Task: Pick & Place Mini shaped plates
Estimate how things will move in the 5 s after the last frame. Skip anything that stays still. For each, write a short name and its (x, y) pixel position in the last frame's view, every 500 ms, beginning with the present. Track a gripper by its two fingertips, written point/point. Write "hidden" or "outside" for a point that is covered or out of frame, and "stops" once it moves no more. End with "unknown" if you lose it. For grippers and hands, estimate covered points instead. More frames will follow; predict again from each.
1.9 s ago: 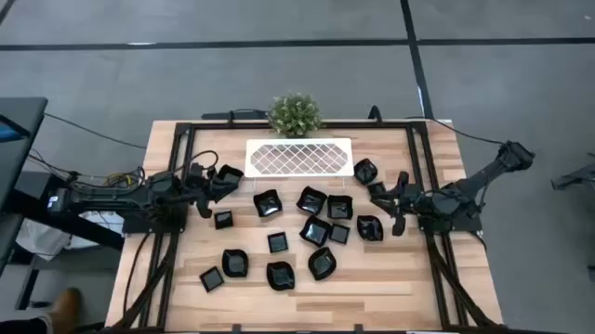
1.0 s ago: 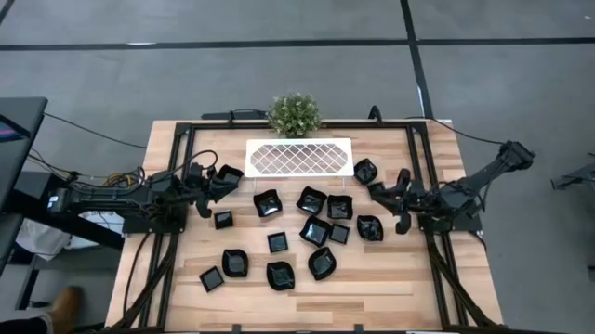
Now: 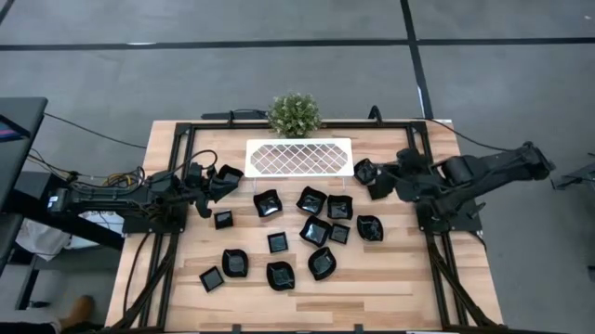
robot's right gripper: (381, 167)/(384, 165) (385, 175)/(389, 175) (389, 181)/(393, 181) (387, 190)/(390, 190) (382, 191)/(388, 191) (379, 189)/(387, 189) (380, 189)/(388, 189) (381, 190)/(387, 189) (383, 190)/(386, 190) stops

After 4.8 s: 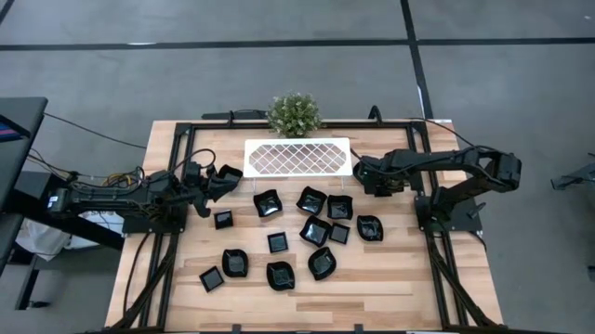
small black square plate: (382, 189) (383, 184) (377, 173) (361, 160) (342, 147) (332, 144) (312, 148) (294, 150) (294, 155) stops
robot's right gripper: (386, 189)/(386, 189) (388, 184)/(388, 184) (392, 174)/(392, 174) (373, 153)/(373, 153) (351, 144)/(351, 144) (340, 144)/(340, 144) (316, 148)/(316, 148) (297, 153)/(297, 153) (299, 156)/(299, 156) stops

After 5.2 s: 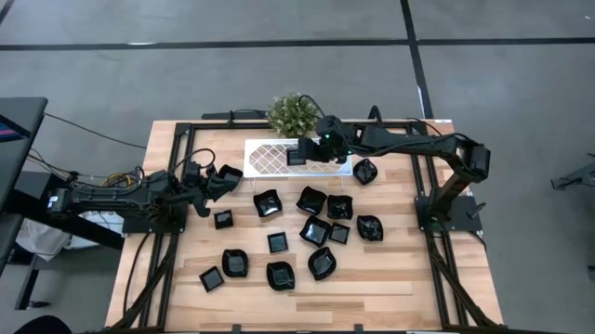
robot's right gripper: (301, 156)/(303, 157) (301, 155)/(304, 156) (304, 157)/(306, 157) (300, 172)/(303, 172) (299, 176)/(302, 176) (308, 158)/(309, 157) (338, 158)/(340, 156) (347, 175)/(349, 173) (354, 200)/(357, 199) (354, 224)/(358, 223) (350, 237)/(354, 236)

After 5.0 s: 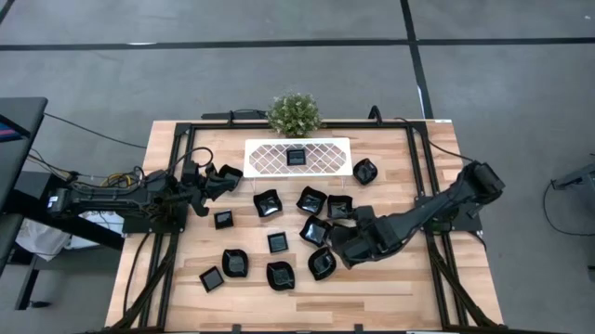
robot's right gripper: (350, 237)/(354, 236) (348, 249)/(352, 248) (360, 262)/(363, 262) (367, 244)/(370, 244) (351, 239)/(355, 239) (348, 241)/(351, 242) (345, 245)/(349, 245) (342, 243)/(349, 245) (341, 245)/(347, 246) (338, 249)/(345, 251) (337, 249)/(344, 251)

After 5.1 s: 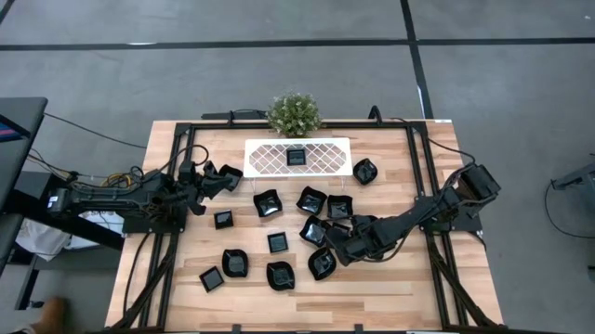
small black square plate: (339, 234) (339, 234) hidden hidden hidden hidden (337, 232) (337, 232) (334, 230) (316, 216) (293, 192)
robot's right gripper: (338, 249)/(345, 251) (336, 251)/(342, 253) (348, 243)/(355, 245) (340, 241)/(347, 243) (339, 242)/(346, 244) (341, 242)/(344, 243) (346, 241)/(346, 241) (347, 241)/(347, 241) (342, 236)/(342, 236) (326, 212)/(326, 212) (302, 186)/(302, 186)

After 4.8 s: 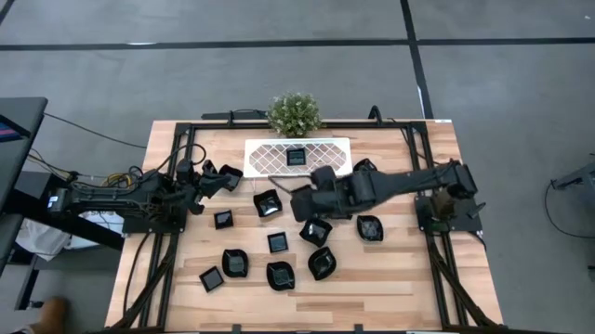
small black square plate: (301, 201) (280, 177) (284, 158) (289, 156) (295, 155) (295, 155) (295, 156) (295, 156) (290, 154) (280, 148) (278, 140)
robot's right gripper: (312, 195)/(312, 195) (291, 178)/(291, 178) (294, 158)/(295, 158) (303, 152)/(303, 152) (301, 154)/(301, 154) (303, 153)/(303, 153) (302, 152)/(302, 152) (303, 157)/(303, 157) (299, 152)/(299, 152) (284, 147)/(284, 147) (291, 151)/(291, 151)

